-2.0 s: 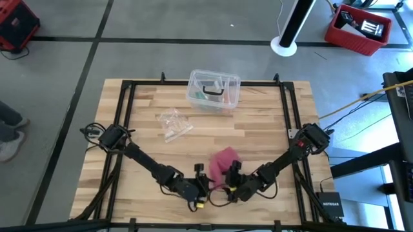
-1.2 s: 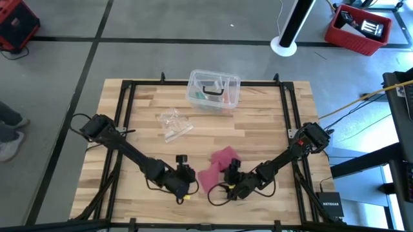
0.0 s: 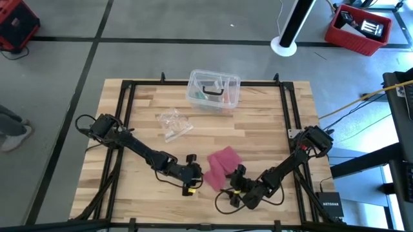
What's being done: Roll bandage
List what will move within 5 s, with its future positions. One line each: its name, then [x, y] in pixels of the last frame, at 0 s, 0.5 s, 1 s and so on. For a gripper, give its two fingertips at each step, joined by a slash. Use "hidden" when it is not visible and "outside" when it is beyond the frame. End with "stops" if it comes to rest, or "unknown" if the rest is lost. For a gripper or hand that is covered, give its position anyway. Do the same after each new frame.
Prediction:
pink bandage: [221, 168] [221, 168] [221, 168] [220, 169] [219, 168] [217, 168] [216, 170] [214, 174] [205, 182] [205, 164] [206, 164]
robot's left gripper: [203, 177]/[203, 182] [205, 178]/[205, 183] [207, 181]/[207, 187] [205, 194]/[205, 197] [208, 189]/[207, 191] [209, 181]/[210, 186] [208, 187]/[208, 188] [201, 195]/[200, 196] [196, 180]/[196, 181] [196, 155]/[196, 156] [197, 158]/[197, 159]
robot's right gripper: [221, 188]/[224, 176] [221, 188]/[224, 175] [221, 187]/[224, 175] [221, 186]/[223, 173] [220, 187]/[223, 174] [220, 191]/[222, 178] [220, 190]/[222, 177] [227, 196]/[227, 181] [218, 180]/[218, 165] [224, 174]/[225, 159] [216, 165]/[217, 150]

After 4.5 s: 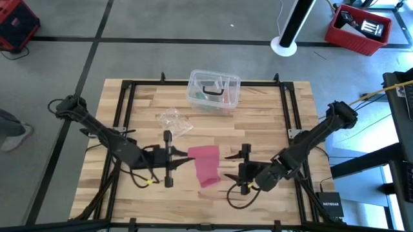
pink bandage: [205, 164] [206, 164] [206, 164] [207, 163] [209, 159] [210, 156] [212, 158] [214, 162] [214, 165] [215, 170] [209, 158]
robot's left gripper: [196, 155]/[196, 156] [197, 158]/[197, 159] [197, 157]/[197, 158] [197, 157]/[197, 158] [198, 147]/[198, 148] [199, 141]/[199, 142] [199, 139]/[199, 140] [199, 138]/[199, 139] [204, 132]/[204, 133] [203, 142]/[203, 143] [202, 162]/[202, 163]
robot's right gripper: [224, 174]/[225, 159] [216, 165]/[217, 150] [210, 167]/[210, 157] [208, 160]/[208, 157] [211, 169]/[211, 169] [212, 177]/[212, 177] [216, 188]/[216, 188] [222, 195]/[222, 195] [216, 205]/[216, 205] [215, 200]/[215, 200] [207, 155]/[207, 155]

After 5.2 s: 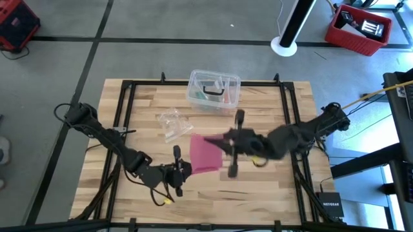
pink bandage: [206, 153] [205, 148] [205, 155] [205, 164] [204, 165] [202, 172] [205, 176] [208, 170] [209, 168] stops
robot's left gripper: [201, 169]/[201, 170] [199, 179]/[199, 180] [197, 185]/[197, 186] [197, 186]/[197, 187] [198, 184]/[198, 184] [198, 183]/[198, 184] [200, 183]/[200, 184] [203, 175]/[203, 176] [204, 171]/[204, 172] [205, 170]/[205, 171] [202, 182]/[202, 183]
robot's right gripper: [205, 135]/[205, 135] [203, 113]/[203, 113] [204, 129]/[206, 120] [206, 146]/[207, 134] [215, 151]/[215, 138] [227, 140]/[228, 127] [234, 146]/[233, 132] [236, 167]/[234, 154] [229, 175]/[226, 160] [217, 172]/[216, 162] [221, 140]/[221, 140]

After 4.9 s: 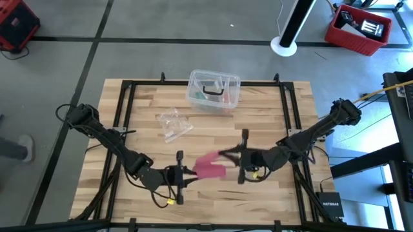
pink bandage: [208, 166] [210, 169] [209, 181] [210, 177] [210, 172] [210, 172] [208, 180] [204, 190] [206, 181] [210, 168] [209, 171]
robot's left gripper: [203, 176]/[203, 177] [200, 194]/[199, 195] [203, 180]/[203, 181] [203, 173]/[203, 174] [203, 173]/[203, 174] [203, 172]/[203, 173] [199, 192]/[199, 193] [182, 226]/[181, 227] [196, 180]/[196, 181] [201, 171]/[201, 172] [200, 174]/[200, 175]
robot's right gripper: [218, 152]/[218, 151] [222, 133]/[222, 132] [232, 147]/[233, 135] [227, 172]/[226, 157] [215, 178]/[214, 165] [203, 182]/[202, 169] [204, 165]/[204, 164] [212, 147]/[212, 147] [210, 164]/[210, 164] [213, 169]/[213, 159] [209, 179]/[208, 168]

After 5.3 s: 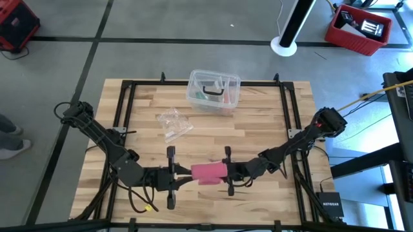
pink bandage: [209, 173] [213, 175] [219, 180] [218, 185] [210, 172] [206, 156] stops
robot's left gripper: [200, 174]/[200, 175] [200, 165]/[200, 166] [203, 155]/[203, 156] [204, 160]/[204, 161] [205, 173]/[205, 174] [203, 178]/[203, 178] stops
robot's right gripper: [208, 174]/[207, 169] [220, 196]/[220, 195] [228, 220]/[228, 220] [225, 216]/[225, 216] [203, 160]/[204, 160] [196, 130]/[196, 129] [198, 144]/[202, 136] [204, 149]/[208, 140] [198, 136]/[204, 129] [203, 145]/[207, 140] [202, 128]/[208, 122]

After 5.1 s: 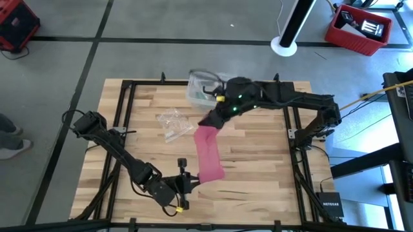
pink bandage: [209, 155] [212, 177] [214, 181] [216, 170] [216, 171] [216, 174] [216, 179] [214, 184] [212, 183] [210, 178] [208, 174]
robot's left gripper: [204, 180]/[204, 181] [204, 183]/[204, 183] [208, 184]/[208, 185] [208, 174]/[208, 176] [208, 175]/[208, 176] [208, 176]/[208, 177] [208, 182]/[208, 183] [204, 198]/[203, 199] [197, 202]/[197, 203] [200, 178]/[200, 179] [200, 178]/[200, 179]
robot's right gripper: [199, 122]/[205, 117] [207, 127]/[215, 120] [234, 139]/[237, 124] [250, 152]/[258, 137] [237, 161]/[244, 149] [226, 179]/[228, 163] [220, 178]/[221, 164] [218, 162]/[218, 161] [216, 158]/[216, 157] [215, 169]/[215, 167] [216, 180]/[216, 165]

